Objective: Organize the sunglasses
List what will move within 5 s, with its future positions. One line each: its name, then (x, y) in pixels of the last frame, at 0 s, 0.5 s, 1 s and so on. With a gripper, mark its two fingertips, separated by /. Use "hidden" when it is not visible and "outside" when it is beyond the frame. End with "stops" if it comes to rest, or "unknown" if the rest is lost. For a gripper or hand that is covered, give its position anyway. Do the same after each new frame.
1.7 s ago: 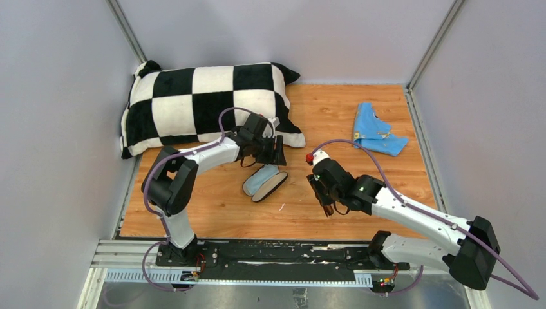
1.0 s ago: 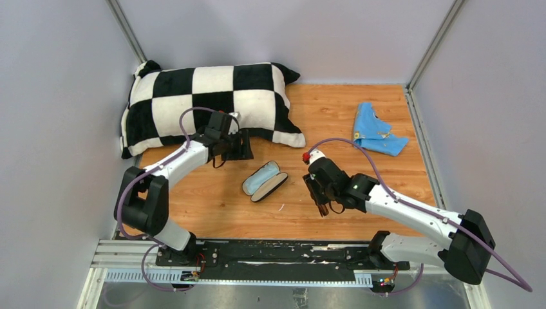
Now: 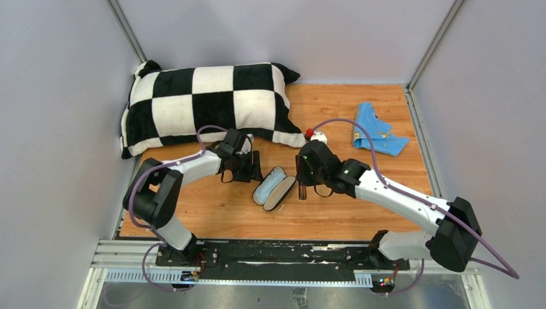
brown sunglasses: (302, 181) (289, 184) (277, 187) (273, 189) (272, 190) (271, 191) (274, 188) (276, 191) stops
robot's right gripper: (298, 176)/(304, 176) (285, 177)/(290, 178) (275, 183)/(281, 184) (267, 184)/(272, 185) (268, 188)/(274, 189) (269, 188)/(275, 190) (269, 183)/(276, 185) (274, 187)/(281, 188) (269, 191)/(278, 193) (268, 190)/(279, 193) (265, 184)/(276, 186)

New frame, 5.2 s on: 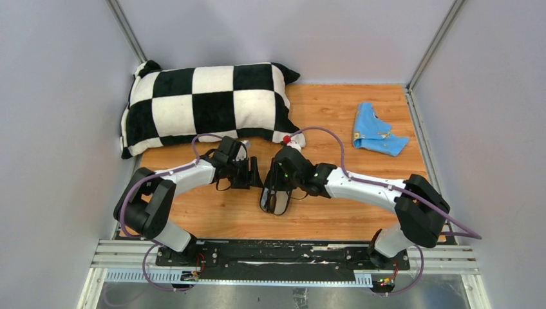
robot's right gripper: (265, 185)/(272, 185) (264, 222)/(269, 217) (263, 226)/(268, 221) (260, 222)/(265, 218) (257, 217)/(262, 212) (254, 222)/(259, 216) (270, 212)/(276, 208) (268, 218)/(273, 214) (264, 218)/(269, 214) (260, 214)/(265, 209) (267, 195)/(273, 192)

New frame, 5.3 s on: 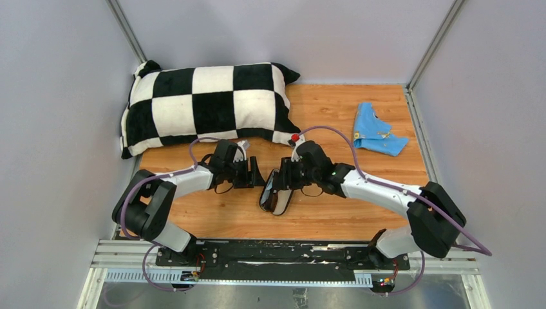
robot's left gripper: (253, 187)/(265, 185) (253, 187)/(265, 185) (254, 187)/(265, 185) (254, 187)/(265, 185) (253, 188)/(265, 186) (254, 188)/(265, 187) (245, 192)/(258, 190) (242, 194)/(255, 192) (247, 194)/(259, 192) (253, 189)/(263, 188) (257, 188)/(262, 188)

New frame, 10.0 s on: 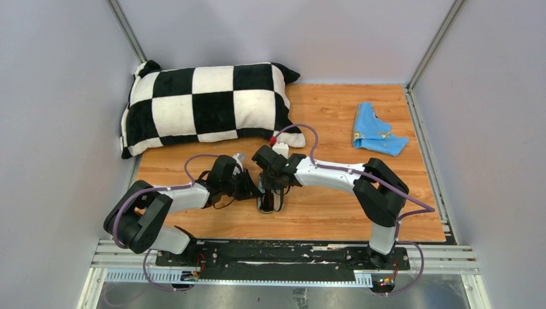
robot's left gripper: (261, 195)/(262, 195) (261, 196)/(262, 195) (261, 196)/(262, 196) (261, 196)/(263, 196) (262, 196)/(263, 196) (262, 196)/(264, 196) (254, 195)/(261, 194) (246, 196)/(256, 196) (250, 197)/(260, 197) (252, 201)/(260, 199) (246, 201)/(258, 199)
robot's right gripper: (265, 185)/(271, 186) (265, 178)/(272, 179) (295, 177)/(301, 178) (280, 183)/(285, 184) (278, 182)/(280, 183) (267, 188)/(268, 188) (263, 185)/(264, 186) (262, 189)/(275, 192) (255, 187)/(272, 193) (255, 187)/(265, 193) (258, 187)/(271, 191)

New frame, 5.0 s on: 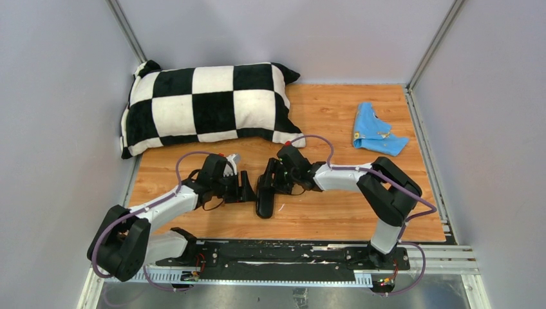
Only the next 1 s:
robot's left gripper: (246, 200)/(257, 198) (243, 198)/(255, 198) (246, 182)/(258, 181)
robot's right gripper: (259, 187)/(272, 191) (269, 184)/(291, 188) (327, 163)/(354, 167)

